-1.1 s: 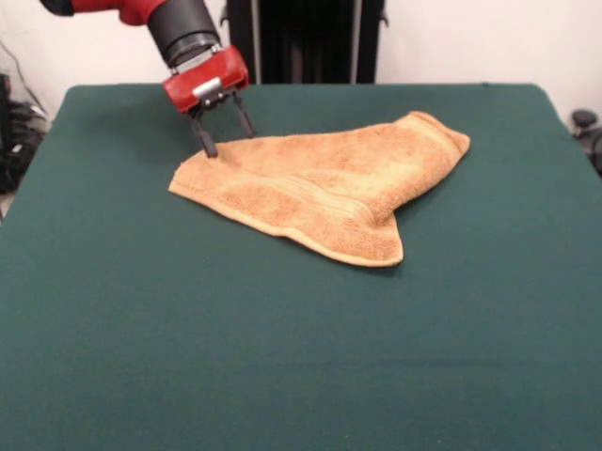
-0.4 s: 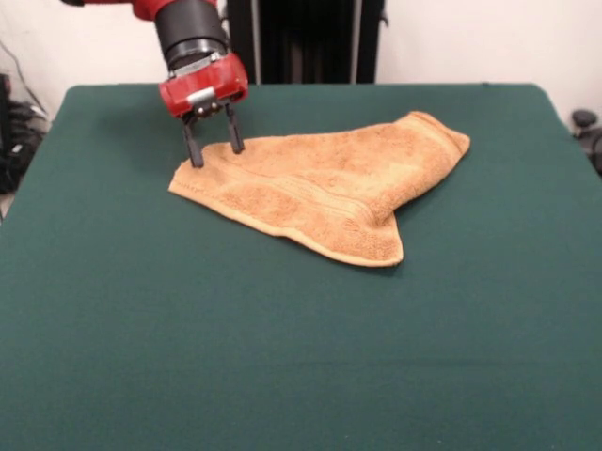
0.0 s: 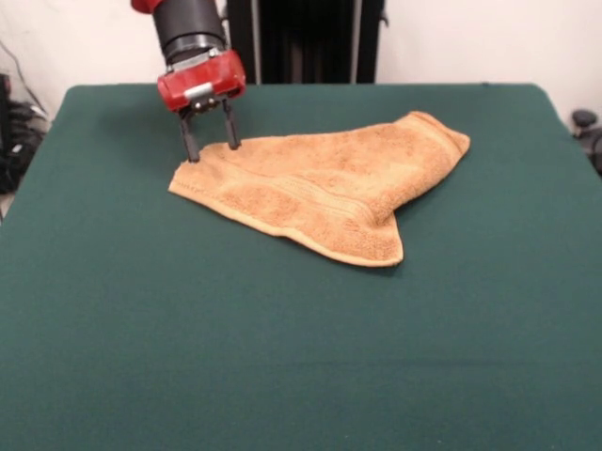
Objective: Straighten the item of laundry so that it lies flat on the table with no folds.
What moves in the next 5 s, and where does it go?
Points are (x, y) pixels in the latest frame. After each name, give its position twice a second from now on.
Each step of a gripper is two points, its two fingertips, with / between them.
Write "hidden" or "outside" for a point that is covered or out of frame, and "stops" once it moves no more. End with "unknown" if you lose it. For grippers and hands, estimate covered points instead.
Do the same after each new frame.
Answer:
gripper: (227, 145)/(197, 155) (177, 140)/(146, 143) (179, 136)/(147, 138) (230, 137)/(201, 147) (253, 142)/(225, 155) (239, 148)/(212, 159) (225, 151)/(198, 161) (225, 151)/(198, 160) (242, 139)/(214, 150) (229, 132)/(201, 143) (229, 133)/(202, 145)

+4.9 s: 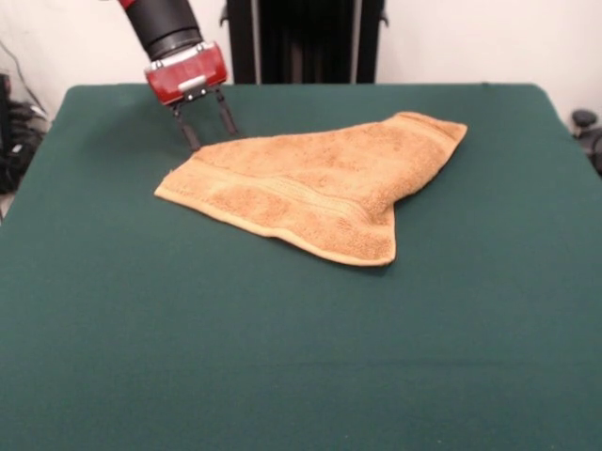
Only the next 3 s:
gripper: (227, 132)/(200, 143) (230, 135)/(202, 146) (229, 137)/(201, 149) (230, 137)/(203, 149) (237, 138)/(210, 150) (249, 136)/(222, 151) (255, 134)/(229, 150)

